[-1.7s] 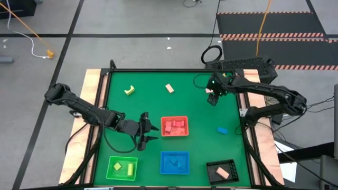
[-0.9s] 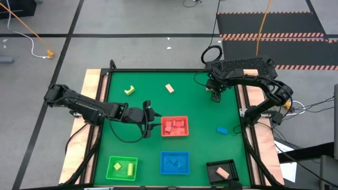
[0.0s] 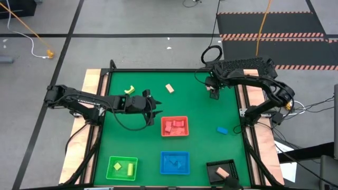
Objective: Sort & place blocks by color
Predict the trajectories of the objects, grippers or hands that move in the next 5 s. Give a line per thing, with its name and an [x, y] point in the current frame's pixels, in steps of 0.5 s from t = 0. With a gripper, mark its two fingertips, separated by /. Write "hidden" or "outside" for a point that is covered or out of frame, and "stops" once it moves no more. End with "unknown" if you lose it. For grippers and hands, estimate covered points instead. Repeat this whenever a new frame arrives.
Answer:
long wooden block: [215, 90] [215, 88] [216, 88] [214, 92] [204, 110] [212, 145] [221, 170] [223, 175] [218, 175] stops
robot's right gripper: [210, 89]/[212, 83] [209, 89]/[211, 82] [211, 89]/[212, 85] [210, 87]/[211, 84] [200, 109]/[201, 106] [206, 151]/[205, 148] [214, 168]/[215, 166] [216, 172]/[219, 169] [208, 169]/[210, 164] [209, 132]/[213, 127] [218, 133]/[223, 126]

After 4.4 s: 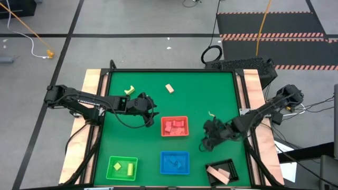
blue block: hidden hidden hidden hidden [192, 119] [180, 116] [170, 116] [166, 118] [166, 122] [167, 137] [169, 156]
robot's left gripper: [157, 106]/[159, 113] [157, 106]/[159, 113] [157, 106]/[159, 113] [157, 107]/[159, 113] [161, 116]/[163, 122] [170, 122]/[170, 129] [170, 112]/[172, 119] [169, 112]/[171, 116] [169, 119]/[170, 121] [169, 135]/[169, 136] [170, 159]/[170, 161]
robot's right gripper: [201, 140]/[205, 134] [217, 134]/[221, 127] [222, 132]/[227, 125] [220, 132]/[222, 129] [197, 124]/[199, 121] [180, 117]/[181, 113] [168, 114]/[170, 110] [166, 117]/[168, 114] [167, 128]/[172, 120] [177, 152]/[181, 143] [179, 169]/[180, 160]

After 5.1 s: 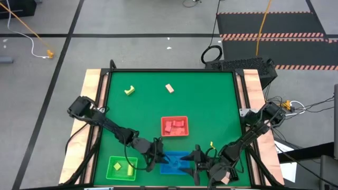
blue block: [170, 161] [174, 164] [176, 167] stops
yellow-green arch block: [129, 90] [129, 90] [129, 90] [129, 90] [129, 90] [130, 91] [130, 92] hidden [133, 132] [123, 158] [118, 170]
robot's left gripper: [169, 161]/[169, 163] [169, 161]/[168, 165] [168, 144]/[167, 152] [139, 102]/[143, 108] [126, 85]/[132, 89] [128, 89]/[133, 93] [131, 92]/[132, 92] [139, 98]/[140, 99] [138, 136]/[138, 137] [115, 164]/[115, 165] [116, 172]/[116, 174]
robot's right gripper: [179, 168]/[180, 159] [180, 167]/[181, 159] [179, 154]/[181, 145] [185, 127]/[189, 120] [186, 124]/[190, 118] [187, 124]/[191, 118] [186, 124]/[190, 118] [184, 115]/[188, 110] [179, 99]/[184, 94] [173, 99]/[178, 94] [172, 99]/[177, 94]

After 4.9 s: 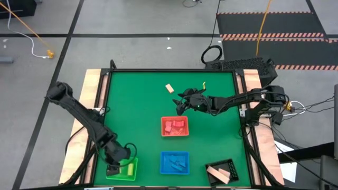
short wooden block: [170, 88] [170, 88] [170, 88] [170, 88] [170, 88] [170, 88] [170, 88] [170, 88] [170, 87] [180, 111] [190, 135]
robot's left gripper: [115, 172]/[115, 174] [118, 171]/[118, 172] [119, 170]/[119, 170] [128, 164]/[127, 167] [141, 154]/[138, 159] [141, 153]/[138, 159] [141, 153]/[138, 159] [141, 153]/[138, 159] [143, 150]/[141, 156] [149, 138]/[148, 144] [151, 124]/[151, 129]
robot's right gripper: [172, 99]/[177, 94] [172, 99]/[177, 94] [173, 99]/[177, 94] [174, 92]/[179, 88] [163, 91]/[168, 87] [166, 89]/[172, 85] [167, 91]/[173, 87] [170, 90]/[174, 87] [172, 90]/[174, 88] [184, 105]/[187, 102] [191, 137]/[192, 134]

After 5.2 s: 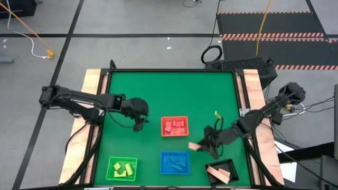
short wooden block: [195, 146] [204, 158] [211, 165] [213, 166] [215, 173] [215, 180] stops
robot's left gripper: [149, 117]/[149, 123] [141, 103]/[142, 109] [130, 97]/[132, 103] [126, 94]/[129, 99] [126, 94]/[129, 99] [126, 94]/[129, 99] [126, 93]/[128, 99] [133, 96]/[135, 102] [138, 100]/[139, 105] [138, 100]/[139, 105] [135, 91]/[137, 96]
robot's right gripper: [197, 149]/[197, 146] [209, 166]/[208, 162] [216, 169]/[215, 165] [216, 170]/[215, 167] [218, 174]/[217, 171] [222, 180]/[220, 175] [220, 165]/[216, 157] [220, 149]/[215, 143] [218, 145]/[215, 138] [214, 130]/[214, 123] [211, 116]/[213, 110]

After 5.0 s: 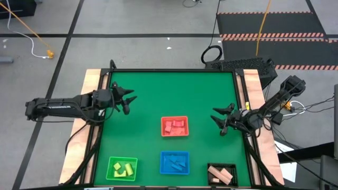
robot's right gripper: [211, 116]/[213, 110] [209, 120]/[211, 113] [208, 126]/[209, 119] [207, 129]/[208, 122] stops

